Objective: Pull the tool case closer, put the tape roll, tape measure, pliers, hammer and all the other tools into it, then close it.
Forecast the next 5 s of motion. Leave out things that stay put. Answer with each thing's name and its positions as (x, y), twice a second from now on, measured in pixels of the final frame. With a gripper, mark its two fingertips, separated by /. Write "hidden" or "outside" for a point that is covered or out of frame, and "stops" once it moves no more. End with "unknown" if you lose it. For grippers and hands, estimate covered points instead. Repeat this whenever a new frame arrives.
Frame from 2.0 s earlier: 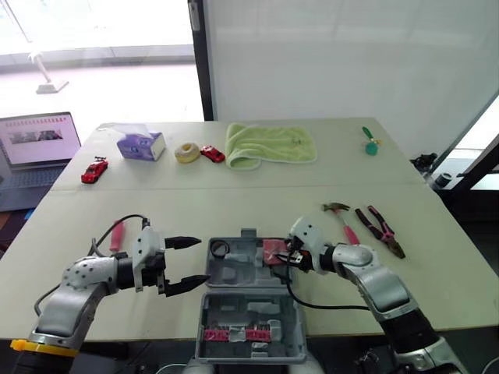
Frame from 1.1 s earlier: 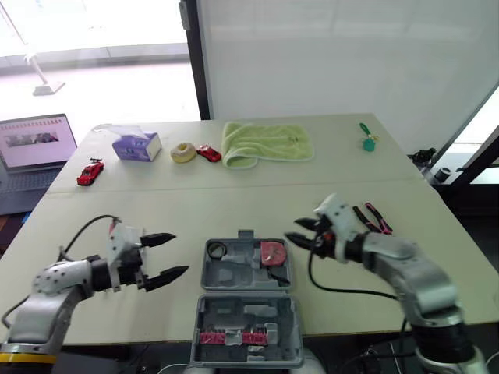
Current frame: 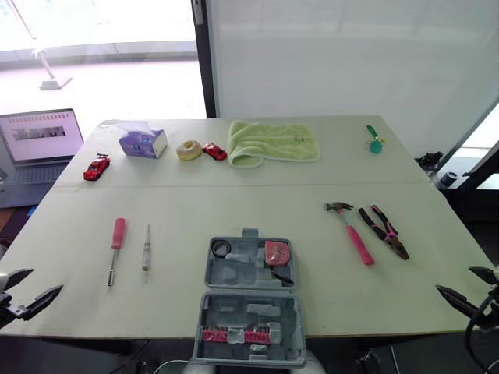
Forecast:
pink and black pliers: (387, 232) (388, 231) (385, 228) (385, 227) (385, 226) (376, 216) (302, 235) (263, 263) (239, 277) (235, 271) (235, 270)
thin clear tester screwdriver: (147, 251) (147, 251) (145, 251) (144, 251) (143, 252) (144, 252) (140, 252) (138, 252) stops
left gripper: (34, 270)/(64, 284) (189, 253)/(200, 288) (225, 254)/(232, 297) (226, 251)/(235, 295) (227, 248)/(239, 292) (224, 244)/(235, 285) (189, 249)/(196, 286) (184, 252)/(189, 290) (178, 256)/(182, 294) (173, 258)/(177, 296) (170, 260)/(175, 298)
right gripper: (469, 268)/(435, 285) (402, 238)/(381, 246) (402, 238)/(387, 241) (397, 237)/(386, 240) (392, 235)/(385, 239) (388, 228)/(381, 232) (324, 238)/(321, 246) (282, 261)/(281, 269) (257, 273)/(256, 280) (256, 268)/(255, 276) (256, 267)/(256, 274)

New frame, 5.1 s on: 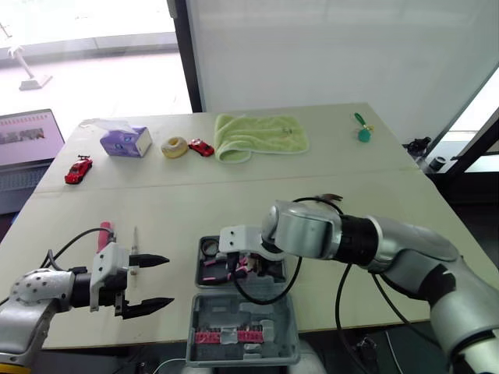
pink and black pliers: (235, 270) (233, 270) (234, 271) (234, 271) (234, 271) (236, 273) (242, 277) (244, 277) (244, 275) (243, 272) (243, 268)
thin clear tester screwdriver: (135, 253) (135, 253) (135, 253) (135, 253) (135, 253) (138, 254) (145, 257) (147, 256) (146, 253) stops
left gripper: (170, 260)/(175, 298) (170, 260)/(175, 298) (171, 256)/(175, 295) (177, 250)/(183, 287) (182, 247)/(187, 285) (186, 246)/(190, 285) (186, 247)/(190, 286) (182, 254)/(186, 292) (189, 271)/(191, 289) (198, 280)/(198, 284) (202, 279)/(203, 283)
right gripper: (257, 266)/(256, 274) (255, 266)/(254, 275) (246, 253)/(245, 265) (236, 266)/(235, 271) (241, 269)/(239, 273) (240, 270)/(238, 274) (236, 272)/(235, 277) (245, 272)/(243, 276) (290, 277)/(289, 281) (308, 278)/(307, 283) (295, 275)/(295, 279)

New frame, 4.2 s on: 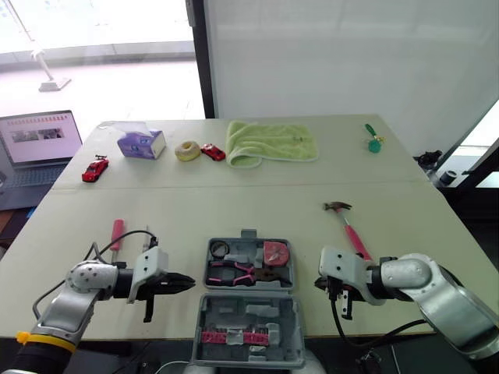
grey plastic tool case: (249, 303) (249, 298) (250, 293) (250, 286) (249, 277) (248, 267) stops
pink and black pliers: (243, 274) (243, 270) (243, 266) (242, 261) (242, 252) (242, 244) (241, 242) (239, 242) (236, 242) (236, 242) (241, 242)
left gripper: (195, 280)/(196, 284) (200, 280)/(200, 284) (204, 279)/(205, 283) (208, 276)/(208, 280) (209, 266)/(209, 270) (210, 257)/(210, 260) (207, 254)/(207, 257) (154, 253)/(155, 256) (73, 257)/(80, 262) (44, 269)/(67, 277) (71, 253)/(102, 259)
right gripper: (316, 280)/(314, 284) (303, 277)/(302, 281) (290, 274)/(290, 278) (280, 269)/(280, 274) (280, 261)/(280, 265) (279, 252)/(279, 256) (286, 252)/(286, 256) (342, 252)/(339, 257) (421, 252)/(408, 260) (446, 257)/(420, 270) (342, 225)/(325, 255)

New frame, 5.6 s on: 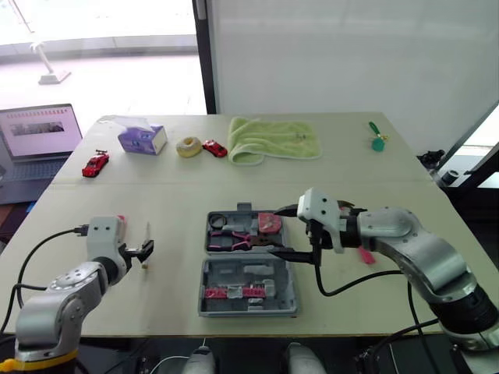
thin clear tester screwdriver: (146, 249) (148, 249) (150, 248) (162, 237) (196, 228) (229, 263) (239, 259) (244, 259) stops
left gripper: (126, 242)/(153, 239) (135, 241)/(161, 238) (144, 242)/(161, 240) (161, 234)/(166, 236) (196, 224)/(201, 231) (216, 263)/(218, 267) (226, 259)/(228, 263) (233, 259)/(235, 263) (234, 259)/(236, 263) stops
right gripper: (273, 213)/(267, 251) (275, 210)/(266, 248) (276, 209)/(266, 246) (282, 210)/(271, 246) (296, 228)/(288, 266) (299, 238)/(294, 279) (296, 240)/(290, 280) (295, 238)/(287, 278) stops

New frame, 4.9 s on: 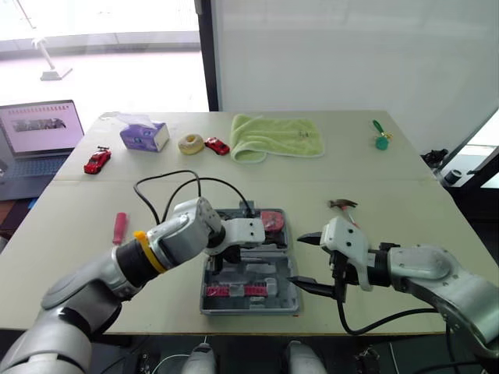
right gripper: (296, 239)/(286, 278) (294, 239)/(284, 278) (292, 239)/(281, 278) (290, 239)/(278, 278) (287, 238)/(276, 277) (286, 240)/(273, 279) stops

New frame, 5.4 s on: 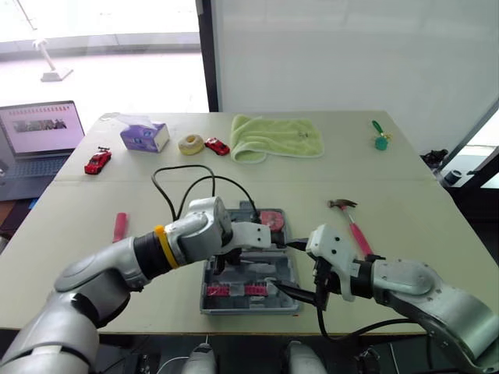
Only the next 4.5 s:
left gripper: (237, 260)/(239, 265) (243, 260)/(244, 266) (243, 251)/(243, 261) (245, 246)/(245, 250) (247, 246)/(246, 250) (248, 253)/(247, 257) (198, 255)/(200, 261) (113, 251)/(120, 260) (42, 270)/(69, 286) (64, 259)/(90, 277)
right gripper: (284, 243)/(271, 281) (284, 245)/(270, 284) (284, 245)/(270, 284) (284, 245)/(271, 283) (290, 244)/(277, 282) (296, 244)/(282, 281) (345, 248)/(326, 279) (425, 254)/(397, 276) (463, 273)/(431, 289) (443, 272)/(413, 291)

